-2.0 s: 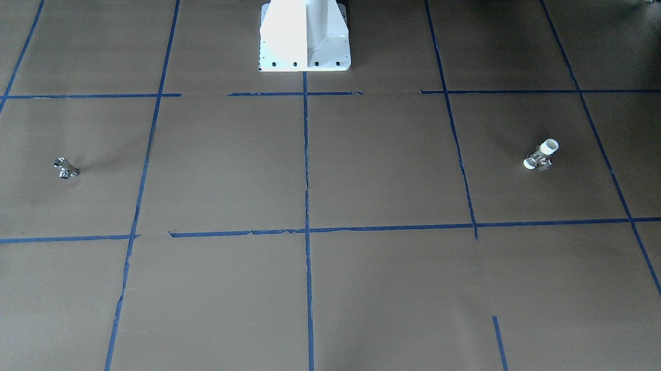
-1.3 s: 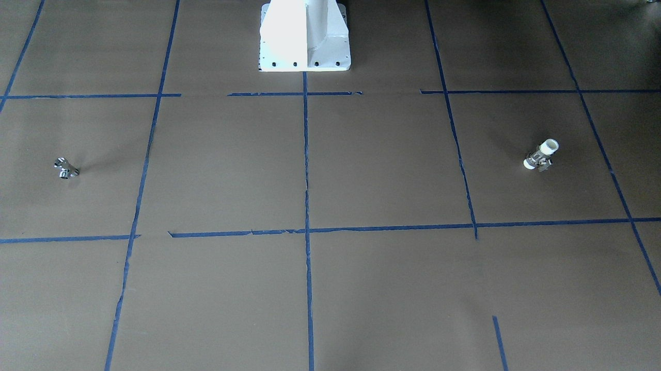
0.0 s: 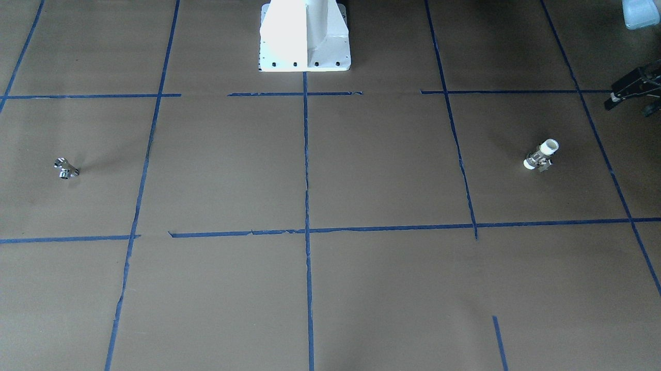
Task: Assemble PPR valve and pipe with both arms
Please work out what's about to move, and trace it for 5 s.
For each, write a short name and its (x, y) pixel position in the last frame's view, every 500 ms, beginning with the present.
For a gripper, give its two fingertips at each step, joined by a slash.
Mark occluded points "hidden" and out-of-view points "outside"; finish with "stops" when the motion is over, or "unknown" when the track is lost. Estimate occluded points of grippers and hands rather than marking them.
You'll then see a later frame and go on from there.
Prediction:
white PPR valve: (541, 155) (541, 155) (541, 155) (541, 155) (540, 155) (538, 156) (472, 151) (404, 145) (338, 138) (309, 140) (306, 140)
robot's left gripper: (642, 113)/(607, 107) (586, 132)/(555, 131) (567, 149)/(535, 150) (560, 150)/(529, 151) (555, 149)/(526, 151) (543, 151)/(527, 151) (512, 155)/(495, 153) (417, 145)/(400, 142) (346, 132)/(328, 131) (315, 137)/(297, 136) (314, 138)/(296, 137)

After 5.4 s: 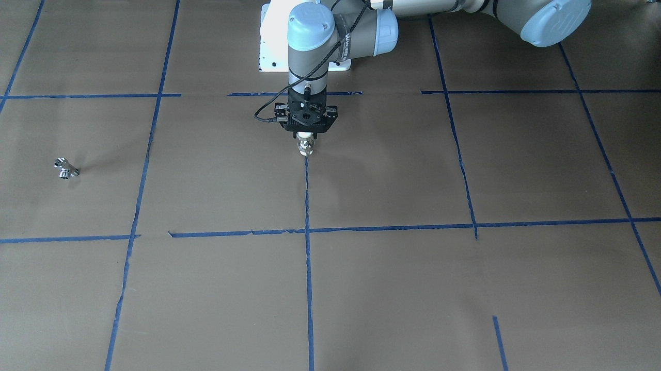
small chrome pipe fitting: (66, 168) (66, 168) (66, 168) (66, 168) (66, 168) (66, 168) (66, 168) (67, 168) (72, 167) (77, 167) (133, 161)
robot's left gripper: (313, 138)/(296, 137) (314, 138)/(296, 137) (313, 138)/(295, 137) (319, 137)/(289, 135) (318, 130)/(286, 126) (341, 118)/(307, 113) (354, 115)/(318, 109) (357, 112)/(321, 106) (356, 112)/(321, 106) (357, 111)/(321, 105) (362, 110)/(327, 104)
robot's right gripper: outside outside outside outside outside (26, 142)/outside (68, 151)/(28, 156) (86, 162)/(47, 167) (85, 166)/(54, 169) (80, 166)/(68, 168) (132, 165)/(120, 167)

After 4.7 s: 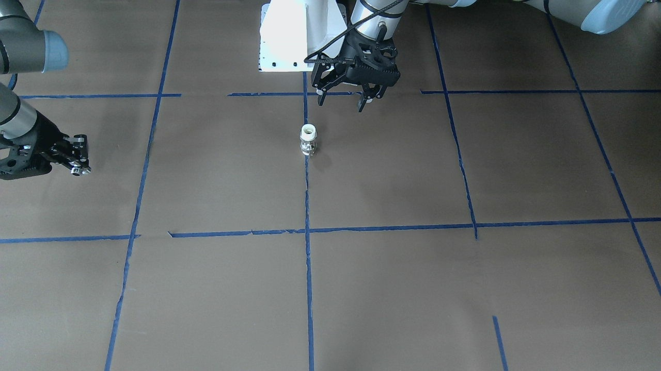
small chrome pipe fitting: (78, 167) (171, 157) (263, 147) (299, 138) (306, 129) (308, 126) stops
robot's left gripper: (357, 111)/(321, 105) (372, 110)/(337, 105) (405, 116)/(371, 113) (421, 113)/(386, 111) (421, 112)/(386, 109) (421, 112)/(386, 109) (421, 111)/(385, 108) (421, 110)/(385, 106) (421, 110)/(386, 106) (454, 116)/(418, 115) (523, 121)/(484, 116)
robot's right gripper: (91, 164)/(79, 166) (180, 160)/(168, 161) (283, 146)/(271, 145) (314, 133)/(303, 132) (317, 128)/(306, 127) (316, 127)/(305, 125) (314, 127)/(304, 125) (314, 127)/(302, 126) (324, 125)/(292, 121) (271, 115)/(237, 112) (142, 117)/(104, 116)

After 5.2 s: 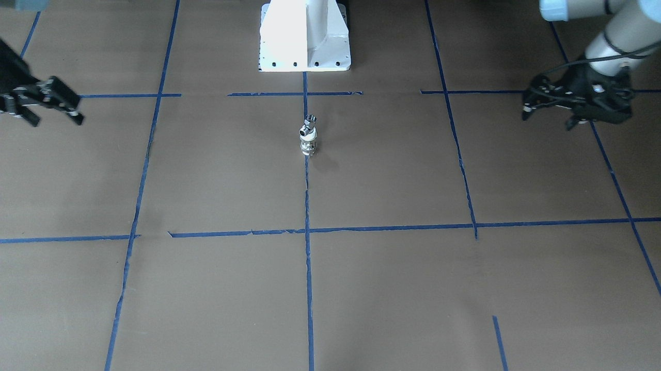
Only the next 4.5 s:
robot's left gripper: (563, 127)/(523, 118) (660, 140)/(620, 126) outside/(646, 125) outside/(656, 122) outside/(656, 121) outside/(655, 122) outside/(650, 123) stops
robot's right gripper: (83, 123)/(43, 124) outside outside outside outside outside outside outside outside outside

